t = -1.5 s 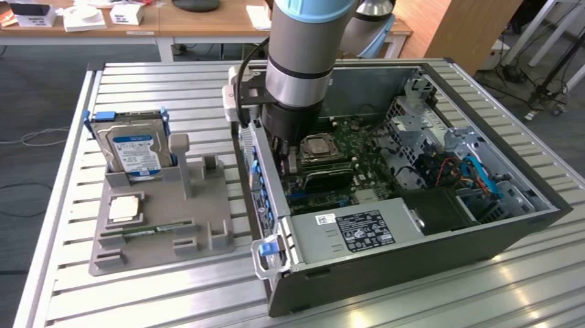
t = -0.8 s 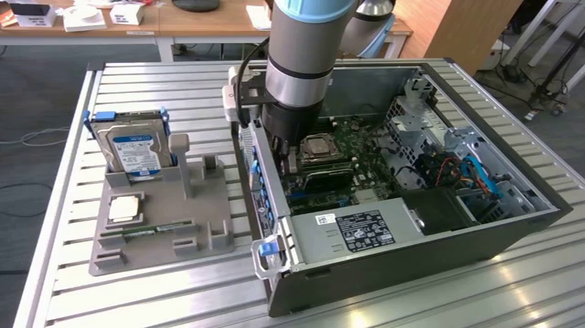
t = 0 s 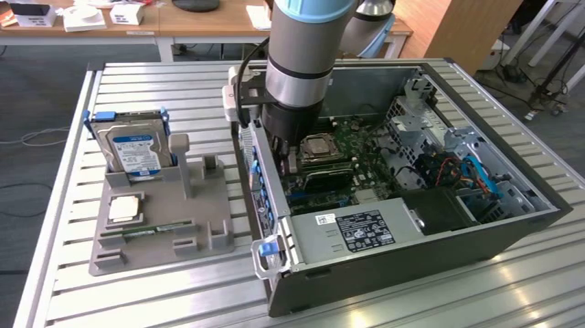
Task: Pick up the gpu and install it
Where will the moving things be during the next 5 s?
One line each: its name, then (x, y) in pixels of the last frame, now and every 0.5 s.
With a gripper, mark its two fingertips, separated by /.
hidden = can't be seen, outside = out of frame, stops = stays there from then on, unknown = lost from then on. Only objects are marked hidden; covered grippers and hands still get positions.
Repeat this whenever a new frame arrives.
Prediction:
robot gripper: (282, 174)/(293, 172) (282, 174)/(293, 172) (282, 174)/(293, 172) (282, 172)/(294, 169) (282, 168)/(295, 166) (282, 165)/(296, 163) (282, 162)/(297, 159) (283, 159)/(298, 156) (284, 156)/(299, 153) (288, 154)/(303, 152) (297, 153)/(313, 151)

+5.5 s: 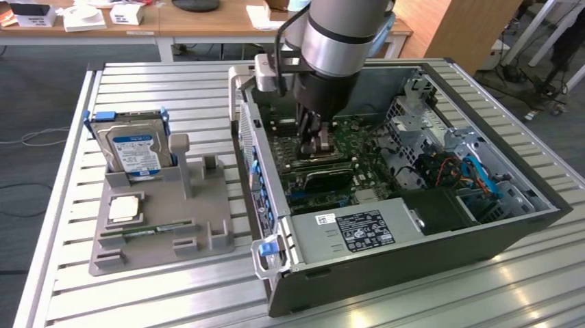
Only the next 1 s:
robot gripper: (308, 152)/(324, 149) (319, 151)/(336, 148) (325, 150)/(343, 148)

